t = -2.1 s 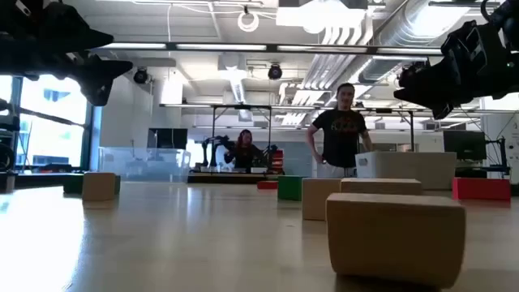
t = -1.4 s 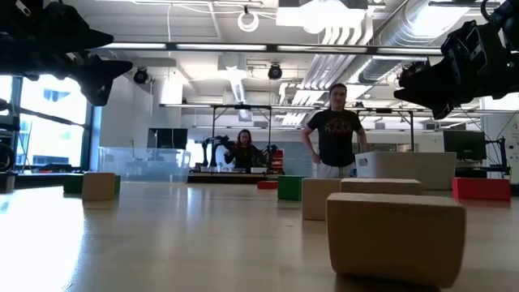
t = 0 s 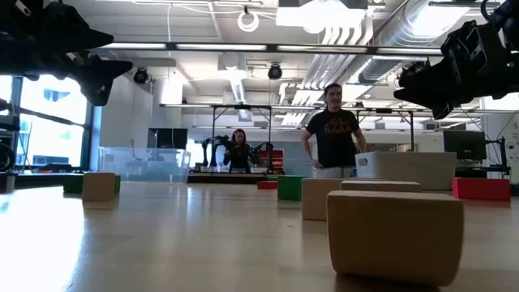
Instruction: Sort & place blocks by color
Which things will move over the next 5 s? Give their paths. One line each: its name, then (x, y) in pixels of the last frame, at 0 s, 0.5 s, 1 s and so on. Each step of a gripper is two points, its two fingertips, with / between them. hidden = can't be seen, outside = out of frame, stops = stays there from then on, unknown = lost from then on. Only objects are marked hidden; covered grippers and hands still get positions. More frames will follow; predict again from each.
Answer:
robot's right gripper: (398, 88)/(394, 98) (398, 88)/(394, 98) (398, 88)/(394, 98) (398, 88)/(394, 98) (398, 88)/(394, 98) (398, 88)/(394, 98) (398, 88)/(394, 98) (398, 80)/(394, 91) (397, 46)/(394, 58) (387, 46)/(389, 57) (394, 75)/(399, 85)

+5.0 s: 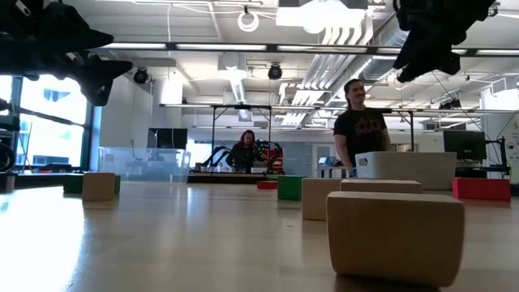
red rectangular block: (482, 189) (482, 189) (482, 189) (482, 189) (482, 189) (482, 189) (482, 189) (482, 189) (477, 187) (432, 169) (389, 135)
robot's right gripper: (394, 73)/(399, 84) (385, 81)/(392, 97) (419, 108)/(424, 114) (442, 144)/(443, 140) (465, 165)/(460, 156) (465, 173)/(460, 165) (474, 182)/(469, 175) (492, 193)/(488, 187) (487, 191)/(485, 188) (434, 173)/(438, 171) (384, 137)/(392, 137)

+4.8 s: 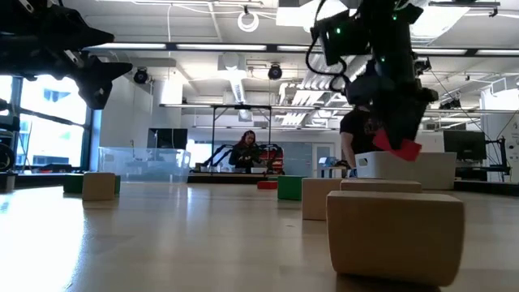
red rectangular block: (397, 145) (374, 116) (371, 113) (378, 145) hidden hidden hidden hidden hidden hidden hidden
robot's left gripper: (131, 67)/(116, 44) (137, 74)/(128, 50) (142, 79)/(139, 59) (141, 80)/(141, 61) (141, 82)/(141, 60) (139, 59)/(138, 36) (138, 56)/(138, 37) (135, 64)/(131, 49) (125, 89)/(115, 77) (122, 134)/(113, 129) (111, 166)/(102, 168)
robot's right gripper: (396, 148)/(403, 148) (371, 118)/(379, 119) (370, 120)/(377, 120) (378, 150)/(385, 150) (384, 164)/(392, 163) (382, 164)/(394, 163) (377, 145)/(390, 146) (363, 122)/(377, 125) (352, 112)/(366, 116) (349, 107)/(363, 113) (349, 107)/(363, 112)

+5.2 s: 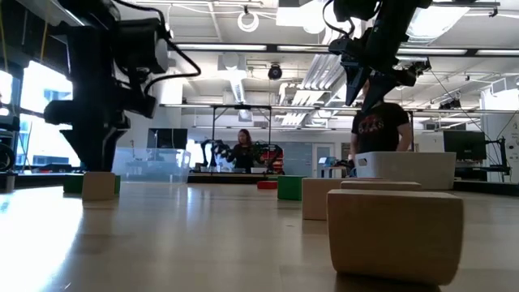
green rectangular block: (92, 184) (92, 184) (117, 157) (160, 116) (158, 116) (154, 147) (154, 166) (157, 178) stops
robot's left gripper: (108, 175)/(100, 180) (95, 192)/(87, 196) (111, 176)/(111, 177) (163, 118)/(164, 118) (160, 118)/(161, 118) (156, 145)/(157, 146) (155, 149)/(161, 150) (174, 126)/(181, 124) (187, 91)/(192, 85) (188, 65)/(190, 55) (163, 68)/(166, 56)
robot's right gripper: (349, 107)/(363, 112) (348, 106)/(361, 112) (333, 94)/(345, 102) (332, 83)/(345, 94) (331, 75)/(344, 89) (333, 69)/(346, 84) (321, 46)/(333, 65) (294, 3)/(304, 27) outside outside outside/(277, 10)

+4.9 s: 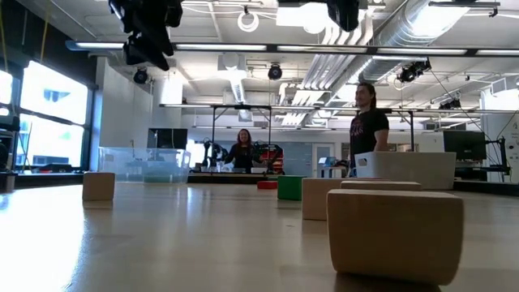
plain wooden block: (345, 200) (345, 200) (345, 200) (345, 200) (342, 198) (357, 188) (404, 141) (450, 94) (478, 66) hidden hidden
robot's left gripper: (167, 69)/(170, 57) (156, 62)/(161, 48) (150, 57)/(157, 43) (149, 56)/(157, 42) (151, 58)/(160, 45) (158, 61)/(166, 51) (166, 59)/(171, 55) (179, 52)/(184, 51) (186, 60)/(191, 60) stops
robot's right gripper: outside/(278, 2) (313, 14)/(311, 51) (349, 110)/(338, 134) (365, 185)/(352, 195) (360, 208)/(354, 211) (370, 194)/(366, 197) (372, 107)/(376, 113) (421, 66)/(428, 74) outside outside outside

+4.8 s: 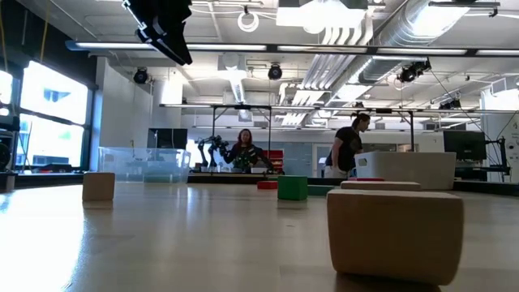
robot's left gripper: (184, 64)/(190, 63) (185, 63)/(190, 63) (185, 63)/(190, 63) (186, 62)/(191, 62) (192, 68)/(196, 67) (186, 87)/(189, 86) (180, 92)/(184, 91) stops
robot's right gripper: outside outside outside (512, 8)/outside (369, 48)/(384, 62) (307, 69)/(317, 75) (284, 71)/(293, 76) (284, 68)/(291, 73) (281, 93)/(287, 98) (288, 141)/(291, 142) (294, 168)/(291, 166)

